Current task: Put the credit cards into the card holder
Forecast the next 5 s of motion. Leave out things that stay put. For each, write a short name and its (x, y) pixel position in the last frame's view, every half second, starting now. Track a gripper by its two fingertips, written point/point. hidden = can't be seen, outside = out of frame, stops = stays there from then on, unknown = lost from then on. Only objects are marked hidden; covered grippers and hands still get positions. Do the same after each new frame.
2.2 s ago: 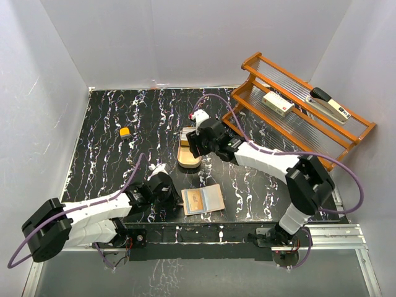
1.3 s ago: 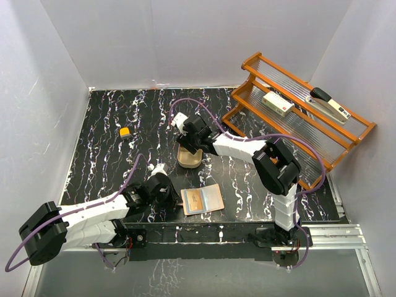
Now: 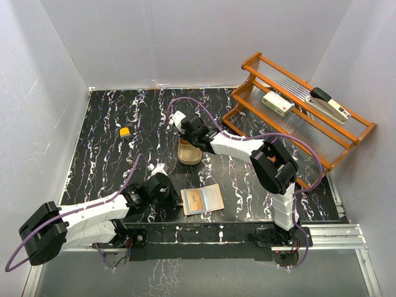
gold card with black stripe: hidden hidden hidden hidden (207, 173) (207, 174) (205, 176) (206, 177) (207, 179) (208, 180) (207, 182)
gold card with printed lettering: hidden hidden hidden hidden (204, 171) (202, 172) (201, 173) (201, 175) (202, 176) (203, 177) (201, 179)
robot's left gripper: (181, 200)/(182, 200) (181, 200)/(182, 200) (179, 201)/(180, 201) (172, 196)/(182, 193) (181, 182)/(188, 178) (190, 175)/(193, 172) (193, 173)/(193, 172) (190, 174)/(191, 174) (186, 176)/(187, 174) (193, 178)/(195, 176) (194, 175)/(194, 175)
robot's right gripper: (195, 138)/(197, 135) (194, 136)/(196, 135) (192, 141)/(193, 140) (202, 154)/(204, 153) (210, 175)/(211, 175) (209, 176)/(210, 176) (209, 178)/(209, 178) (209, 179)/(210, 179) (212, 184)/(213, 184) stops

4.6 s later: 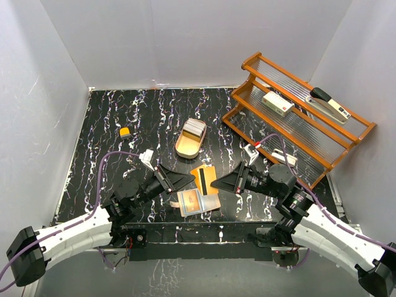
gold card with black stripe: (208, 181) (207, 183) (212, 186) (214, 191) (216, 194) (218, 197) stops
gold card with printed lettering: (203, 178) (200, 180) (188, 173) (191, 189) (193, 195) (195, 199) stops
robot's left gripper: (194, 177)/(195, 175) (192, 178)/(192, 177) (179, 170)/(180, 169) (186, 185)/(187, 184) (187, 190)/(188, 189) (191, 194)/(192, 193) (188, 197)/(189, 197) (189, 197)/(190, 197) stops
robot's right gripper: (211, 183)/(211, 183) (211, 184)/(212, 184) (214, 188)/(215, 188) (216, 193)/(217, 193) (218, 196)/(220, 196) (221, 199)/(222, 199) (221, 199)/(222, 199) (221, 199)/(222, 199) (221, 198)/(222, 198) (218, 193)/(219, 193) (222, 196)/(223, 196)

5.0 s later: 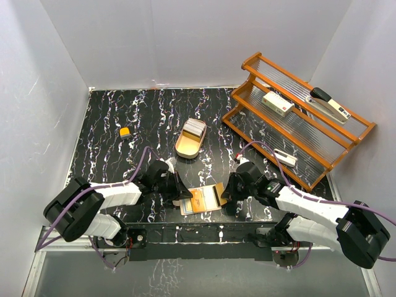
gold card with black stripe: (220, 194) (220, 194) (220, 194) (221, 194) (222, 194) (223, 194) (223, 194) (225, 195) stops
gold card with printed lettering: (197, 200) (197, 200) (197, 200) (198, 200) (198, 199) (198, 199) (201, 198) (204, 198) (206, 197) stops
robot's left gripper: (192, 196)/(192, 195) (191, 195)/(192, 195) (192, 194)/(193, 194) (191, 194)/(192, 194) (191, 193)/(192, 193) (192, 193)/(193, 193) (194, 195)/(195, 194) (196, 193)/(200, 191) (188, 189)/(198, 185) (188, 194)/(198, 188) (197, 195)/(207, 188)
robot's right gripper: (222, 196)/(223, 196) (222, 196)/(223, 196) (222, 196)/(224, 196) (223, 196)/(224, 196) (223, 196)/(225, 196) (224, 196)/(225, 196) (224, 196)/(225, 196) (225, 196)/(226, 197) (229, 197)/(231, 198) (230, 195)/(231, 195) (226, 196)/(228, 196)

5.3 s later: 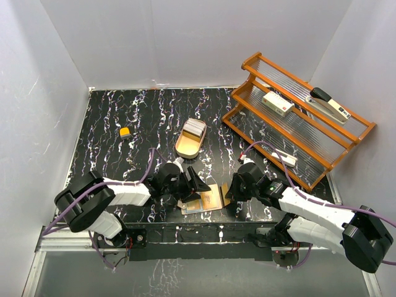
gold card with black stripe: (226, 195) (226, 191) (226, 187) (222, 187) (218, 192) (214, 194) (211, 197) (209, 199) stops
robot's left gripper: (200, 196)/(210, 189) (201, 195)/(211, 188) (187, 190)/(200, 184) (178, 195)/(194, 188) (183, 193)/(197, 187) (183, 195)/(197, 188) (182, 196)/(196, 188) (186, 195)/(199, 187) (192, 191)/(203, 183) (183, 195)/(196, 188) (184, 193)/(197, 186)
robot's right gripper: (226, 196)/(227, 196) (226, 196)/(228, 196) (227, 188)/(229, 188) (217, 186)/(219, 186) (218, 195)/(219, 195) (213, 194)/(215, 195) (209, 196)/(210, 196) (207, 201)/(209, 201) (208, 200)/(209, 200) (207, 197)/(208, 197) (205, 196)/(206, 196)

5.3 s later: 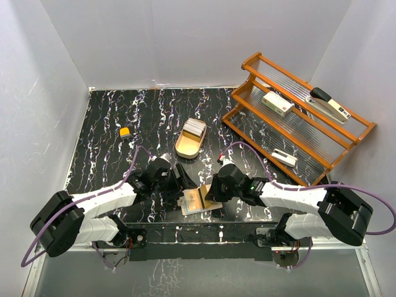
robot's left gripper: (183, 194)/(196, 186) (182, 195)/(196, 188) (186, 194)/(198, 186) (190, 191)/(201, 183) (183, 193)/(195, 185) (181, 192)/(193, 184) (181, 193)/(193, 185) (181, 194)/(193, 186) (183, 193)/(195, 185) (187, 191)/(197, 184) (192, 191)/(202, 183)

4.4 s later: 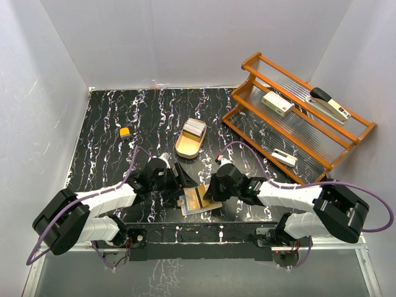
gold card with black stripe: (204, 196) (209, 194) (210, 193) (211, 193) (212, 194) (210, 199) (208, 205) (215, 203) (215, 199) (209, 196) (209, 194)
robot's left gripper: (187, 192)/(197, 184) (191, 191)/(201, 183) (195, 191)/(205, 184) (196, 189)/(207, 182) (197, 188)/(208, 181) (197, 187)/(208, 181) (197, 187)/(208, 181) (196, 188)/(207, 181) (181, 190)/(193, 185) (177, 197)/(188, 193) (180, 197)/(184, 195)
robot's right gripper: (204, 198)/(205, 198) (208, 195)/(209, 195) (209, 194)/(210, 194) (210, 194)/(211, 194) (214, 196)/(215, 196) (210, 202)/(211, 201) (209, 207)/(210, 206) (217, 204)/(218, 204) (214, 201)/(216, 200) (207, 196)/(208, 195) (209, 195)/(210, 195)

